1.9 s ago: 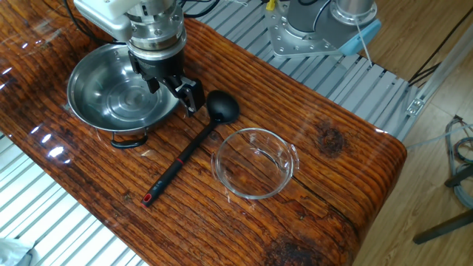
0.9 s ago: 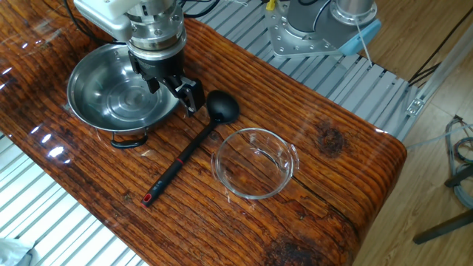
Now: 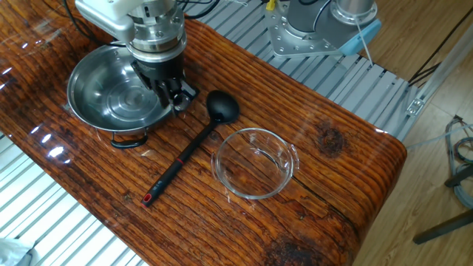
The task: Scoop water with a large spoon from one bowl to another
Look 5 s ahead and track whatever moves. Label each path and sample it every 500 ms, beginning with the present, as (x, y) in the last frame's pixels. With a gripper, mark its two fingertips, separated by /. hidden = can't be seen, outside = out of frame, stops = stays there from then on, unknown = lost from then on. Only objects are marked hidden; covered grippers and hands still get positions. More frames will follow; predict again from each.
gripper: (172, 109)/(171, 108) (172, 109)/(171, 109) (173, 109)/(172, 109) (176, 112)/(176, 112) (178, 113)/(178, 113) (177, 114)/(176, 114) (176, 114)/(175, 113) (175, 114)/(174, 114) (173, 115)/(173, 115) (175, 115)/(175, 115) (180, 113)/(180, 113)

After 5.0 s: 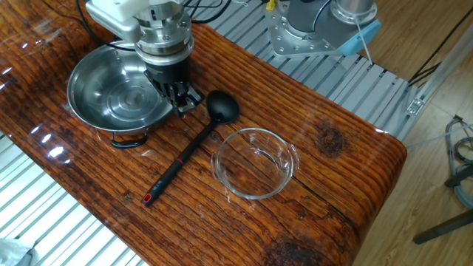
gripper: (180, 113)/(180, 113) (179, 118)/(178, 118) (177, 120)/(177, 120) (173, 126)/(173, 126) (169, 143)/(168, 143) (163, 165)/(157, 160) (164, 180)/(149, 171) (165, 184)/(149, 174) (164, 190)/(148, 180) (166, 195)/(151, 186) (165, 196)/(152, 188)

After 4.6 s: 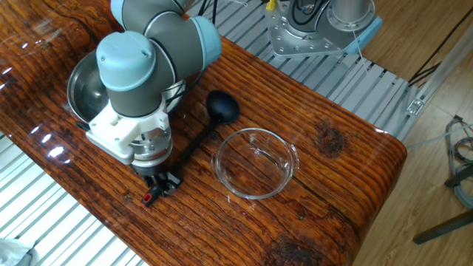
black ladle with red trim: (192, 146) (191, 145) (189, 144) (186, 145) (187, 144) (185, 138) (181, 132) (178, 126) (161, 122) (144, 117) (136, 114)
gripper: (166, 196)/(151, 186) (165, 196)/(152, 188) (161, 195)/(153, 189) (152, 192)/(152, 192) (153, 190)/(152, 189) (154, 184)/(154, 184) (151, 180)/(150, 180) (145, 177)/(145, 176) (138, 172)/(138, 172) (132, 169)/(131, 169) (135, 165)/(134, 165)

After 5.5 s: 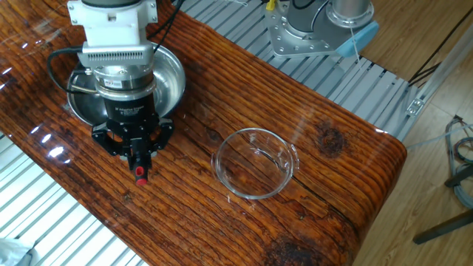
black ladle with red trim: (133, 115) (133, 115) (135, 116) (140, 116) (148, 116) (159, 114) (165, 111) (167, 106) (166, 103) (152, 103) (143, 104)
gripper: (142, 165)/(141, 165) (144, 162)/(143, 163) (148, 163)/(148, 163) (153, 163)/(153, 163) (161, 158)/(160, 158) (168, 156)/(168, 156) (172, 152)/(171, 152) (174, 146)/(173, 146) (168, 146)/(168, 146) (157, 147)/(156, 147) (151, 148)/(151, 148)

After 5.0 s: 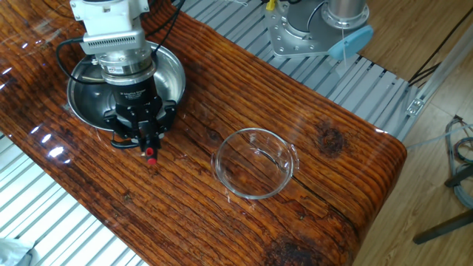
gripper: (152, 147)/(152, 148) (149, 148)/(149, 148) (152, 147)/(146, 148) (156, 146)/(145, 148) (159, 145)/(143, 148) (160, 145)/(142, 149) (160, 146)/(140, 150) (159, 146)/(138, 150) (156, 146)/(135, 150) (155, 151)/(134, 155) (150, 153)/(132, 156)

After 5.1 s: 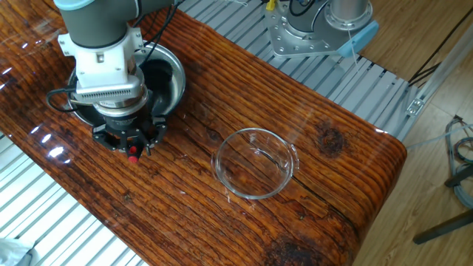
gripper: (149, 153)/(132, 156) (139, 153)/(137, 153) (140, 151)/(134, 152) (149, 152)/(134, 154) (154, 148)/(135, 150) (155, 145)/(134, 147) (151, 145)/(130, 148) (146, 146)/(125, 149) (145, 146)/(123, 150) (147, 144)/(122, 148) (152, 142)/(126, 146)

